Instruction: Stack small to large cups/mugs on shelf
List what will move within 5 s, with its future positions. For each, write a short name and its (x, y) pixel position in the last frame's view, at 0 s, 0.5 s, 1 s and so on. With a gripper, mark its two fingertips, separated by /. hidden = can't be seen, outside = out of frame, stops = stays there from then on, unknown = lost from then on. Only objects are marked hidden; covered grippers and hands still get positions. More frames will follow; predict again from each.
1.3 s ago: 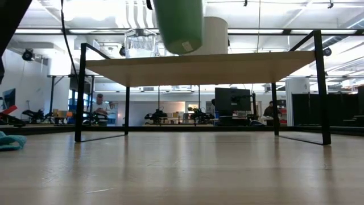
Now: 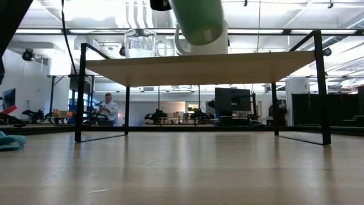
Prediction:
green plastic cup: (196, 3) (211, 8) (226, 12) (237, 19) (225, 42) (197, 78) (198, 77) (211, 79) stops
robot's left gripper: outside outside (203, 14)/(203, 14) (220, 1)/(220, 1) (212, 7)/(212, 7) (188, 43)/(188, 43) (192, 43)/(195, 38) outside outside outside outside

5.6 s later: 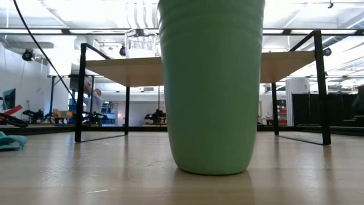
green plastic cup: (212, 80) (212, 80) (212, 80) (212, 80) (212, 80) (212, 80) (212, 80) (212, 80) (216, 79) (226, 76) (258, 37)
robot's right gripper: outside (261, 1)/(261, 3) (267, 27)/(267, 28) (248, 41)/(250, 42) (233, 45)/(234, 46) (224, 44)/(226, 46) (247, 11)/(248, 16) outside outside (272, 16)/(245, 34) outside

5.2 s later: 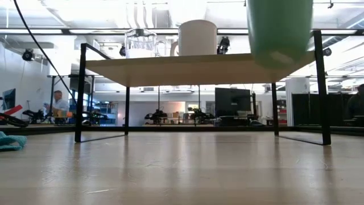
green plastic cup: (280, 13) (271, 11) (260, 20) (255, 25) (252, 27) stops
robot's right gripper: outside outside outside (259, 6)/(259, 6) (253, 7)/(253, 7) (252, 6)/(251, 10) outside outside outside outside outside

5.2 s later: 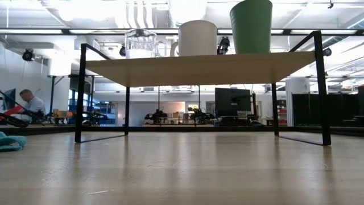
robot's left gripper: outside outside outside outside outside (82, 7)/outside (78, 12)/(72, 5) (76, 26)/(70, 20) (77, 30)/(71, 24) stops

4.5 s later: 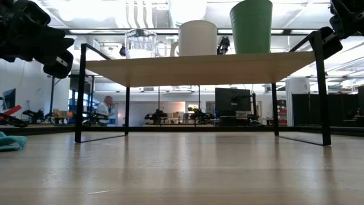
robot's right gripper: outside outside outside outside outside outside (346, 7)/(333, 14) (345, 24)/(332, 30) (344, 30)/(331, 37) stops

